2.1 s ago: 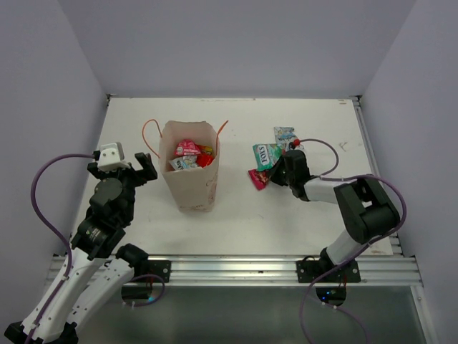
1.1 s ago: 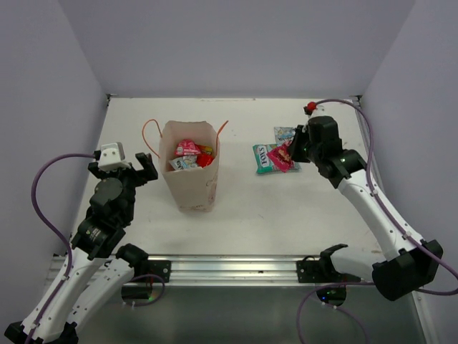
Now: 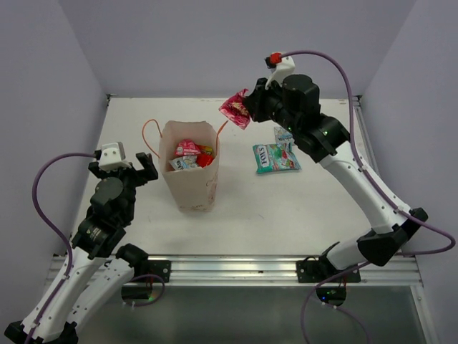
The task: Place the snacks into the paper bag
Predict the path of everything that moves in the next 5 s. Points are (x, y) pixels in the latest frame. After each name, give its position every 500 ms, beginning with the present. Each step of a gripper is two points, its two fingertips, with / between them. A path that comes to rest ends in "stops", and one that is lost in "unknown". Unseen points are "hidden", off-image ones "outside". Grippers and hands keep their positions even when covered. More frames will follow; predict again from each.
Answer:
pink-red snack packet: (237, 109) (203, 119) (181, 132) hidden hidden hidden hidden (203, 150) stops
robot's right gripper: (245, 100)/(245, 100) (208, 103)/(209, 103) (191, 132)/(191, 131) (205, 131)/(206, 131) (208, 134)/(211, 133) (194, 143)/(208, 135) (177, 139)/(205, 123) (192, 132)/(221, 115) (249, 108)/(280, 102) (282, 108)/(309, 112) (287, 122)/(308, 130)

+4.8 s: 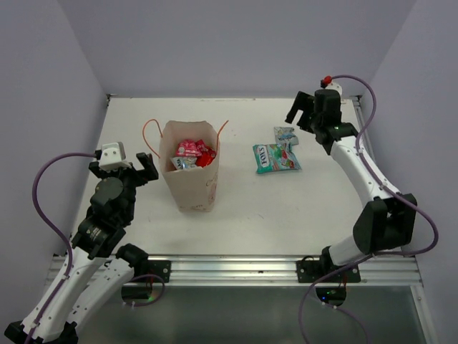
silver-blue snack packet: (286, 137) (286, 137) (286, 137) (286, 137) (288, 137) (293, 143) (307, 152) (309, 133) (284, 125) (258, 116) (224, 113)
teal Fox's candy bag: (276, 158) (276, 158) (276, 158) (276, 158) (276, 158) (276, 158) (273, 163) stops
robot's left gripper: (119, 159)/(149, 154) (119, 159)/(149, 154) (121, 158)/(151, 155) (128, 165)/(157, 165) (131, 166)/(159, 168) (131, 166)/(160, 168) (134, 166)/(162, 169) (136, 166)/(164, 169) (138, 166)/(166, 169) stops
robot's right gripper: (289, 116)/(311, 124) (283, 128)/(303, 135) (280, 131)/(300, 137) (279, 131)/(297, 137) (284, 132)/(295, 135) (296, 140)/(300, 141) (310, 150)/(313, 152) (322, 128)/(324, 129) (299, 121)/(302, 121) (265, 108)/(267, 108) (227, 101)/(229, 100)

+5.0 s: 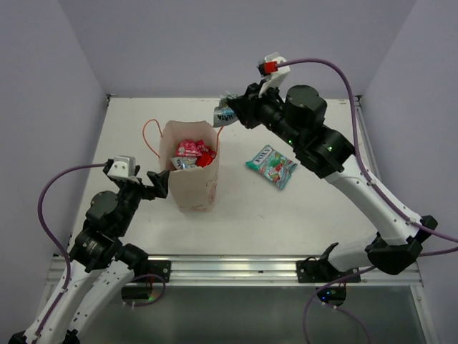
silver-blue snack packet: (226, 111) (186, 143) (193, 154) (190, 162) (186, 163) stops
teal Fox's candy bag: (272, 166) (272, 166) (272, 166) (272, 166) (272, 166) (272, 166) (272, 166) (272, 166) (272, 166) (263, 173) (259, 177)
robot's right gripper: (230, 100)/(233, 99) (188, 132)/(190, 130) (191, 150)/(193, 148) (199, 154)/(205, 148) (191, 159)/(213, 140) (205, 148)/(229, 129) (251, 136)/(278, 127) (272, 144)/(297, 143) (270, 164)/(292, 165) (261, 183)/(283, 186) (244, 188)/(266, 190)

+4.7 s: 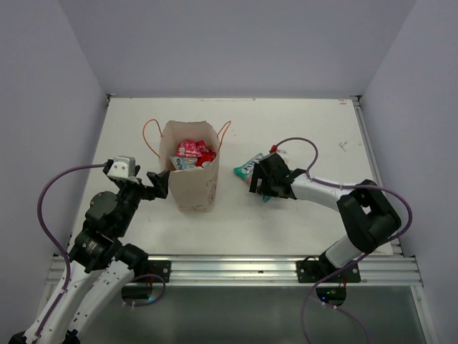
teal Fox's candy bag: (259, 176) (259, 177) (259, 177) (259, 177) (259, 178) (267, 175) (275, 153) (270, 124) (247, 103) (209, 90) (183, 82)
robot's right gripper: (253, 189)/(274, 192) (248, 171)/(270, 173) (266, 159)/(283, 161) (262, 166)/(275, 168) (264, 172)/(267, 173) (272, 167)/(275, 168) (284, 147)/(286, 148) (279, 115)/(282, 116) (259, 98)/(263, 98) (217, 92)/(221, 91) (196, 85)/(200, 84)

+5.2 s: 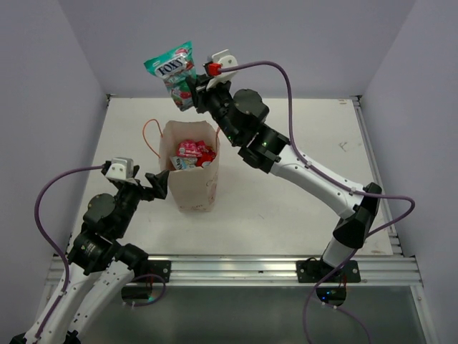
teal Fox's candy bag: (175, 76) (171, 116) (178, 134) (181, 147) (185, 153) (189, 157) stops
robot's left gripper: (139, 165)/(167, 169) (138, 165)/(166, 169) (138, 165)/(166, 169) (137, 165)/(165, 169) (137, 165)/(165, 169) (137, 165)/(165, 169) (133, 166)/(161, 169) (127, 166)/(156, 168) (122, 171)/(151, 170) (115, 173)/(144, 169) (110, 174)/(139, 170)
robot's right gripper: (188, 77)/(192, 75) (182, 115)/(185, 114) (192, 133)/(195, 133) (189, 146)/(192, 146) (181, 144)/(205, 146) (184, 143)/(206, 138) (218, 142)/(247, 129) (282, 156)/(314, 150) (316, 171)/(348, 171) (324, 178)/(355, 177) (325, 179)/(356, 178)

